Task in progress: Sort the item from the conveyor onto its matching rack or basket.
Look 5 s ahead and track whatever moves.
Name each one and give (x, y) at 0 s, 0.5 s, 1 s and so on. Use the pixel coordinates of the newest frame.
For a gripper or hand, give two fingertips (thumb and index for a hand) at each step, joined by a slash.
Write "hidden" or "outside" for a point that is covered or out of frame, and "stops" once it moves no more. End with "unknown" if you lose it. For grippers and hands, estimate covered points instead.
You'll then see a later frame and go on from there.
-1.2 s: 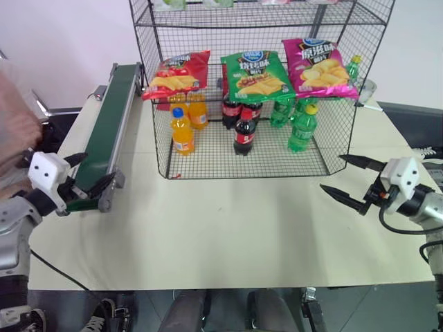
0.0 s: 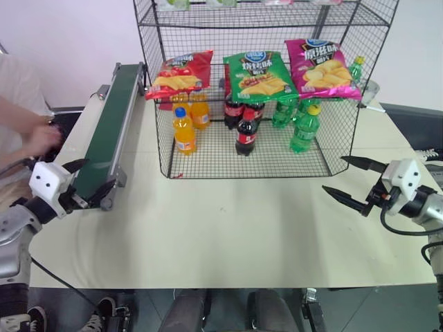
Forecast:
red chip bag: (181, 74) (139, 66) (85, 55) (93, 56) (126, 73) (122, 87) (115, 105) (108, 123) (100, 146) (92, 174) (90, 188)
left gripper: (89, 159)/(116, 179) (90, 164)/(117, 183) (90, 169)/(117, 187) (83, 168)/(111, 187) (71, 173)/(101, 195) (57, 179)/(89, 203) (58, 186)/(84, 209) (59, 193)/(81, 215) (64, 195)/(86, 215) (69, 192)/(90, 212) (76, 190)/(90, 205)
right gripper: (341, 157)/(322, 185) (338, 160)/(320, 189) (337, 159)/(319, 187) (333, 157)/(315, 185) (322, 157)/(306, 185) (310, 166)/(299, 199) (285, 179)/(277, 212) (265, 188)/(259, 220) (266, 184)/(258, 215) (267, 181)/(258, 212) (269, 180)/(259, 210)
hand on the right: (57, 131)/(61, 140) (34, 91)/(36, 84) (29, 48)/(40, 49) (72, 45)/(81, 47) (110, 79)/(122, 80) (65, 102)/(78, 98) (59, 122)/(68, 124) (47, 141)/(54, 146) (27, 147)/(34, 151) outside outside
hand on the left: (53, 118)/(57, 128) (32, 92)/(33, 96) (12, 59)/(17, 53) (3, 49)/(9, 41) (2, 54)/(5, 45) (1, 65)/(2, 55) (28, 96)/(31, 96) (50, 121)/(54, 129) outside outside outside

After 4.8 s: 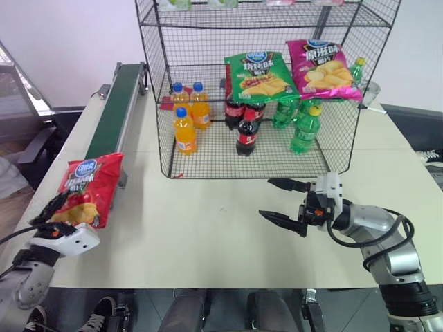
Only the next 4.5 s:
red chip bag: (88, 192) (92, 182) (125, 148) (168, 105) (172, 81) (175, 66) (187, 58) (180, 62) (179, 68) (181, 73)
left gripper: (70, 190)/(89, 210) (85, 190)/(91, 197) (117, 149)/(120, 156) (160, 102)/(162, 109) (168, 78)/(170, 84) (174, 61)/(176, 67) (186, 53)/(187, 59) (181, 57)/(182, 63) (163, 50)/(187, 70) (169, 62)/(191, 83)
right gripper: (267, 180)/(258, 211) (271, 179)/(261, 209) (288, 165)/(274, 191) (305, 148)/(285, 171) (298, 137)/(276, 158) (293, 131)/(270, 151) (290, 135)/(267, 155) stops

